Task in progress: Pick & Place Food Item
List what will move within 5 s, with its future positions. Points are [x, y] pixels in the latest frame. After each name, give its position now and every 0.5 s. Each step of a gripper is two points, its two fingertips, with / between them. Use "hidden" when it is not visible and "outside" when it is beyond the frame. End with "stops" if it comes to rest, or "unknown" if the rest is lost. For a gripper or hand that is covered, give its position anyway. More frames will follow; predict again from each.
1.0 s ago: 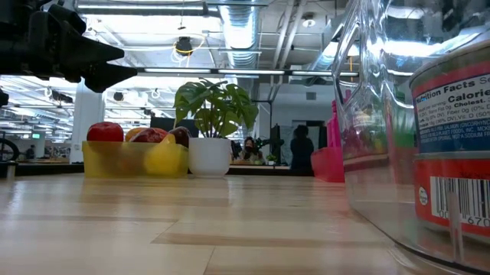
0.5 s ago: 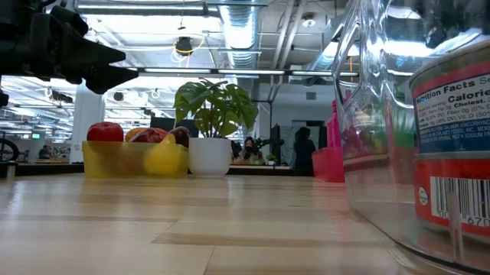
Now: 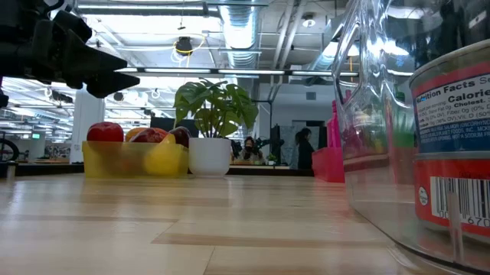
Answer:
robot's right gripper: [391, 44]/[391, 44] [387, 71]/[387, 71] stops

